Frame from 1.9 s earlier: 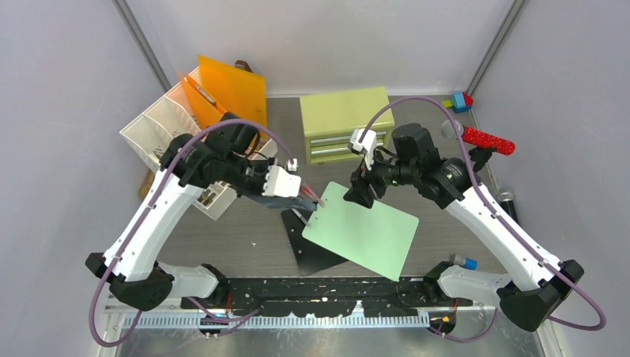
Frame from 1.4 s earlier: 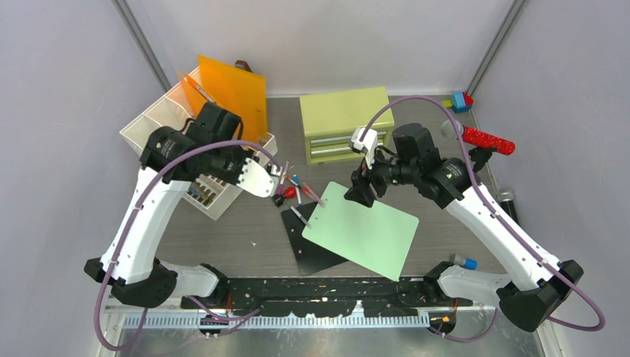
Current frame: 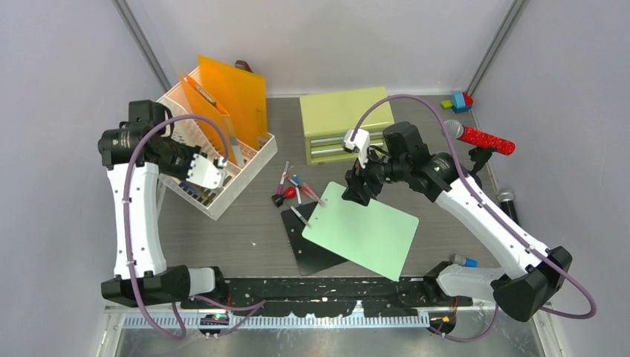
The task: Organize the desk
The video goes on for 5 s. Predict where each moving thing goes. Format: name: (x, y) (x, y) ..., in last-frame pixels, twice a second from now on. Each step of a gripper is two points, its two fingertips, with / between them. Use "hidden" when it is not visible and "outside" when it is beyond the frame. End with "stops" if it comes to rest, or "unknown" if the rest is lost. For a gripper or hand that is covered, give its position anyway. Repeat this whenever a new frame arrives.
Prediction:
dark blue book: (185, 175) (185, 175) (185, 176) (187, 177) (185, 177) (185, 177) (184, 175) (181, 171) (172, 167) (167, 166) (161, 160)
robot's left gripper: (185, 158)/(183, 164) (185, 174)/(183, 179) (183, 172)/(181, 177) (176, 148)/(173, 172) (182, 159)/(179, 178) (182, 168)/(182, 170) (183, 170)/(182, 173) (171, 160)/(171, 164) (167, 165)/(166, 170) (167, 168)/(166, 172) (162, 158)/(162, 162)

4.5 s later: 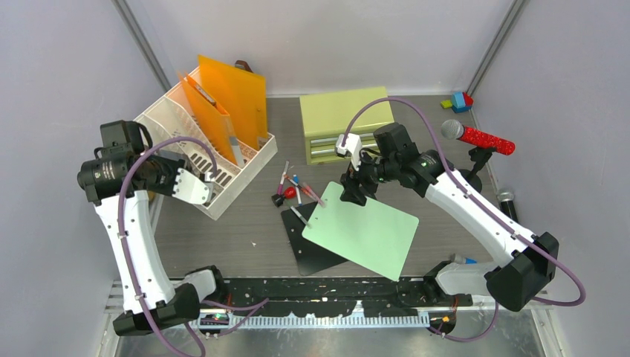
dark blue book: (166, 166) (161, 160) (172, 163) (183, 172) (177, 164) (161, 151) (158, 166) (162, 174) (172, 172) (181, 171) (180, 171)
robot's left gripper: (167, 168)/(166, 172) (162, 157)/(162, 162) (168, 157)/(167, 161) (179, 171)/(177, 175) (171, 158)/(170, 162) (154, 150)/(153, 155) (154, 163)/(153, 167) (158, 175)/(157, 179) (168, 174)/(167, 178) (174, 167)/(173, 171) (173, 160)/(170, 170)

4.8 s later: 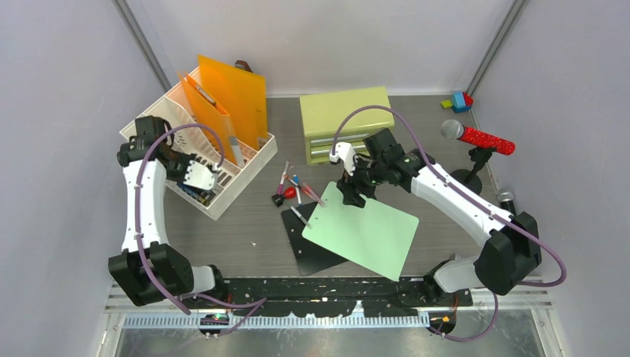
red and black stamp: (283, 196) (283, 196) (283, 196) (283, 196) hidden hidden (279, 192) (274, 188) stops
grey and white pen: (300, 216) (300, 216) (300, 216) (300, 216) (300, 216) hidden hidden (296, 190) hidden hidden hidden
robot's left gripper: (174, 164)/(172, 171) (172, 140)/(165, 171) (200, 138)/(202, 172) (236, 157)/(251, 187) (300, 194)/(298, 222) (305, 203)/(302, 220) (295, 198)/(296, 204) (286, 188)/(289, 195) (284, 180)/(293, 196) (291, 192)/(305, 213) (306, 216)/(318, 228)
robot's right gripper: (344, 202)/(351, 183) (350, 202)/(358, 183) (358, 203)/(370, 183) (367, 216)/(379, 196) (375, 225)/(386, 205) (381, 223)/(393, 204) (381, 222)/(393, 204) (379, 224)/(392, 206) (379, 225)/(392, 207) (379, 232)/(389, 213) (382, 239)/(389, 221)

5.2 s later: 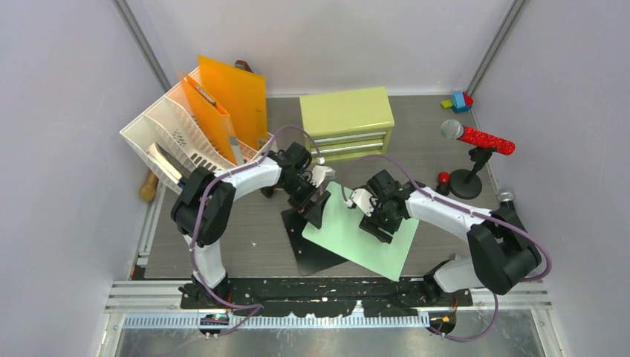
light green clipboard: (360, 231) (360, 231) (361, 231) (358, 227) (355, 222) (346, 198) (337, 180) (331, 191) (330, 191) (334, 181) (321, 158)
robot's left gripper: (308, 215)/(321, 226) (312, 217)/(324, 222) (315, 218)/(325, 221) (322, 222)/(325, 222) (317, 220)/(318, 221) (304, 195)/(305, 198) (291, 180)/(291, 183) (288, 186)/(288, 190) (285, 178)/(285, 181) (272, 137)/(289, 165) (245, 117)/(274, 136)
robot's right gripper: (382, 240)/(389, 223) (381, 240)/(388, 224) (382, 241)/(388, 226) (382, 241)/(388, 226) (375, 230)/(385, 209) (369, 187)/(384, 162) (365, 177)/(380, 149) (350, 184)/(357, 163) (343, 185)/(343, 185) (342, 180)/(342, 179) (329, 158)/(329, 158)

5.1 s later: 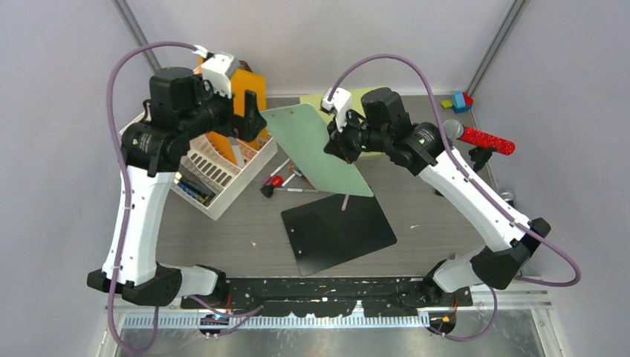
light green clipboard: (317, 151) (316, 159) (313, 175) (311, 181) (310, 181) (285, 182) (257, 173) (251, 176) (229, 176) (207, 174) (193, 158)
robot's left gripper: (235, 109)/(267, 121) (251, 119)/(274, 114) (249, 119)/(268, 140) (271, 140)/(273, 174) (292, 165)/(292, 169) (256, 161)/(254, 164) (230, 155)/(229, 159) (241, 176)/(240, 180) (229, 183)/(228, 187) (213, 171)/(212, 174) (203, 152)/(202, 156)
robot's right gripper: (326, 149)/(326, 149) (323, 153)/(323, 153) (325, 170)/(325, 170) (322, 182)/(322, 182) (322, 183)/(322, 182) (323, 191)/(329, 167) stops

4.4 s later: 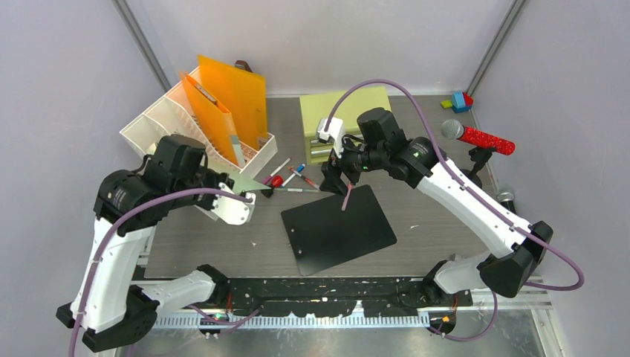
light green clipboard: (209, 176) (195, 160) (180, 144) (179, 146) (177, 148) (178, 157) (178, 164) (185, 154) (192, 147) (196, 159) (208, 166)
robot's left gripper: (213, 172)/(211, 176) (205, 154)/(203, 158) (192, 145)/(191, 148) (183, 141)/(182, 145) (180, 156)/(178, 160) (184, 165)/(182, 168) (181, 167)/(180, 171) (191, 151)/(190, 155) (192, 138)/(192, 142) (190, 142)/(190, 146) (195, 143)/(195, 147)
robot's right gripper: (320, 188)/(328, 165) (320, 188)/(328, 166) (320, 189)/(328, 166) (318, 190)/(326, 168) (318, 190)/(325, 169) (317, 191)/(324, 169) (314, 191)/(321, 170) (275, 179)/(282, 156) (243, 167)/(250, 148) (231, 168)/(234, 145) (233, 166)/(234, 165)

